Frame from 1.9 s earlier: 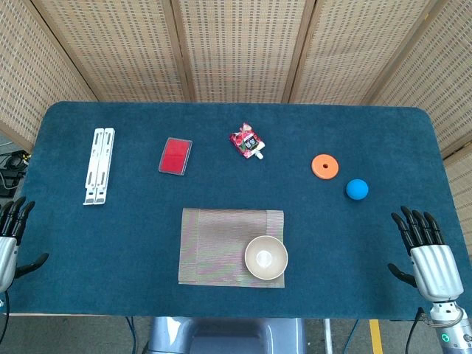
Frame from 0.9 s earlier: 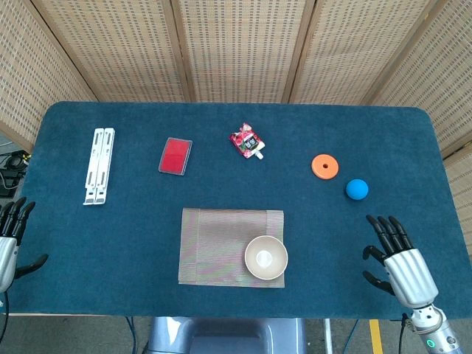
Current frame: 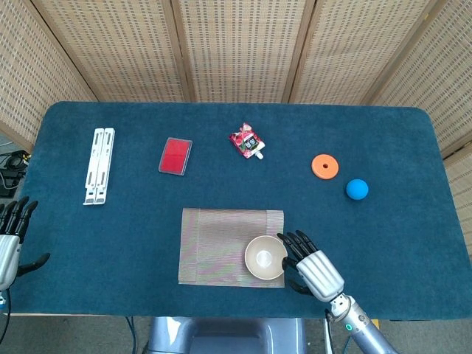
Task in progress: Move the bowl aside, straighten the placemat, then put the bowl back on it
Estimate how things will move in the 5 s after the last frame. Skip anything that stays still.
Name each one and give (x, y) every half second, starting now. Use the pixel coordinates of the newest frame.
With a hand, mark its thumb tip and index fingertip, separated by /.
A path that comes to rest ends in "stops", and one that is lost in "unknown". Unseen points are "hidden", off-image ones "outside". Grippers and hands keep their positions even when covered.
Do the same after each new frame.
beige bowl: (266, 257) (266, 257) (265, 257) (271, 257) (280, 247) (350, 209) (380, 210) (377, 218) stops
left robot hand: (49, 254)/(37, 201) (49, 254)/(38, 201) (50, 254)/(38, 201) (51, 254)/(40, 201) (52, 254)/(41, 202) (53, 255)/(43, 202) (54, 256)/(44, 203) (53, 256)/(44, 203) (53, 256)/(44, 203) (54, 256)/(44, 203) (78, 257)/(79, 206)
right robot hand: (289, 281)/(285, 268) (280, 278)/(274, 268) (275, 277)/(270, 267) (277, 280)/(277, 274) (287, 270)/(286, 264) (353, 232)/(353, 226) (379, 234)/(381, 228) (378, 241)/(380, 233) (368, 249)/(367, 202) (354, 270)/(347, 224) (353, 278)/(345, 230)

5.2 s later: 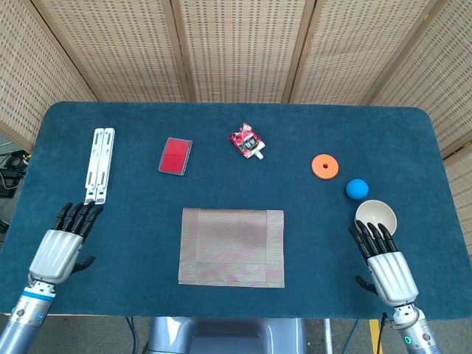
brown woven placemat: (232, 247) (232, 247) (232, 247) (232, 247) (232, 247) (233, 246) (237, 242) (239, 240) (239, 240) (232, 247) (219, 247)
left robot hand: (94, 258)/(102, 208) (142, 272)/(159, 239) (157, 278)/(176, 250) (169, 279)/(193, 240) (178, 282)/(200, 240) (183, 280)/(204, 240) (188, 274)/(207, 241) (191, 267)/(206, 241) (197, 258)/(207, 239) (186, 251)/(195, 233) (169, 232)/(173, 215)
right robot hand: (356, 277)/(350, 229) (359, 276)/(355, 227) (359, 274)/(357, 228) (361, 274)/(358, 227) (361, 274)/(358, 227) (361, 274)/(358, 227) (361, 275)/(358, 227) (361, 275)/(358, 228) stops

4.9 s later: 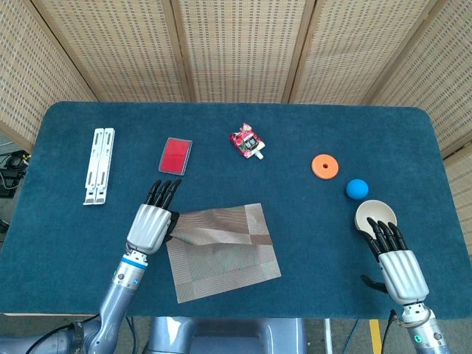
brown woven placemat: (221, 250) (210, 235) (203, 216) stops
left robot hand: (170, 237)/(176, 218) (162, 209)/(158, 202) (160, 190)/(145, 152) (141, 198)/(129, 149) (101, 231)/(87, 177) (71, 254)/(54, 201) (60, 254)/(39, 201) (62, 254)/(41, 201) stops
right robot hand: (361, 276)/(360, 231) (364, 274)/(361, 229) (364, 274)/(361, 228) (364, 274)/(361, 228) (362, 274)/(359, 229) (344, 278)/(337, 234) (290, 281)/(277, 235) (276, 275)/(263, 229) (266, 274)/(254, 230) (262, 272)/(251, 226) (253, 268)/(243, 229)

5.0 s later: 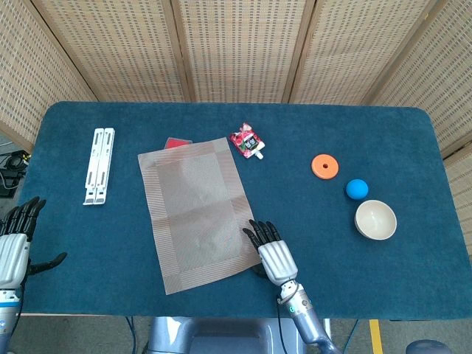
brown woven placemat: (201, 215) (201, 214) (201, 214) (202, 215) (209, 220) (227, 227) (250, 227) (263, 225) stops
left robot hand: (66, 254)/(45, 201) (67, 254)/(46, 201) (68, 254)/(48, 201) (69, 255)/(50, 201) (71, 256)/(52, 202) (73, 256)/(54, 203) (74, 257)/(57, 204) (79, 258)/(65, 204) (94, 255)/(88, 205) (127, 239)/(139, 206) (147, 229)/(164, 195)
right robot hand: (253, 268)/(243, 229) (253, 268)/(246, 239) (251, 263)/(250, 250) (253, 265)/(254, 258) (263, 268)/(263, 260) (293, 257)/(294, 250) (324, 235)/(326, 227) (354, 220)/(357, 202) (382, 232)/(392, 194) (387, 246)/(398, 207) (387, 246)/(399, 207)

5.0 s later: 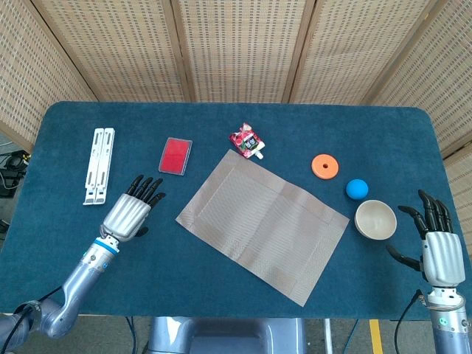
brown woven placemat: (263, 226) (263, 226) (263, 226) (263, 226) (263, 226) (263, 226) (255, 234) (248, 244) (243, 251) stops
left robot hand: (147, 229)/(164, 195) (159, 226)/(177, 190) (172, 224)/(190, 193) (186, 219)/(200, 198) (189, 218)/(198, 206) (187, 220)/(195, 206) (179, 245)/(188, 231) (176, 272)/(186, 261) (174, 289)/(186, 279) (165, 291)/(181, 272) (147, 287)/(172, 249)
right robot hand: (387, 246)/(399, 207) (390, 244)/(403, 205) (395, 241)/(410, 202) (399, 240)/(416, 201) (398, 239)/(414, 201) (396, 240)/(412, 201) (391, 245)/(406, 205) (388, 248)/(400, 208) (387, 248)/(400, 208) stops

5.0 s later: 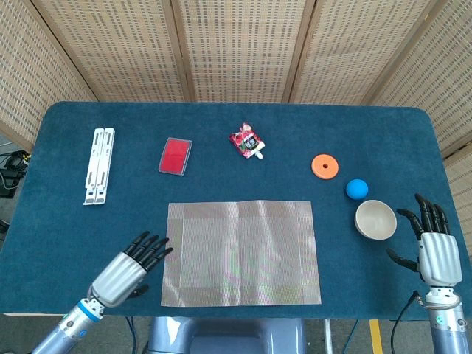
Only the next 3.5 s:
beige bowl: (376, 220) (376, 220) (376, 220) (376, 220) (370, 215) (336, 228) (283, 236) (265, 238)
left robot hand: (147, 287)/(172, 249) (111, 263)/(117, 219) (108, 260)/(111, 214) (103, 256)/(105, 209) (104, 256)/(105, 209) (101, 254)/(101, 208) (97, 251)/(94, 205) (91, 247)/(86, 200)
right robot hand: (387, 250)/(398, 211) (389, 254)/(395, 219) (382, 249)/(386, 224) (374, 244)/(379, 229) (366, 237)/(370, 230) (338, 253)/(339, 246) (286, 260)/(288, 254) (278, 261)/(272, 236)

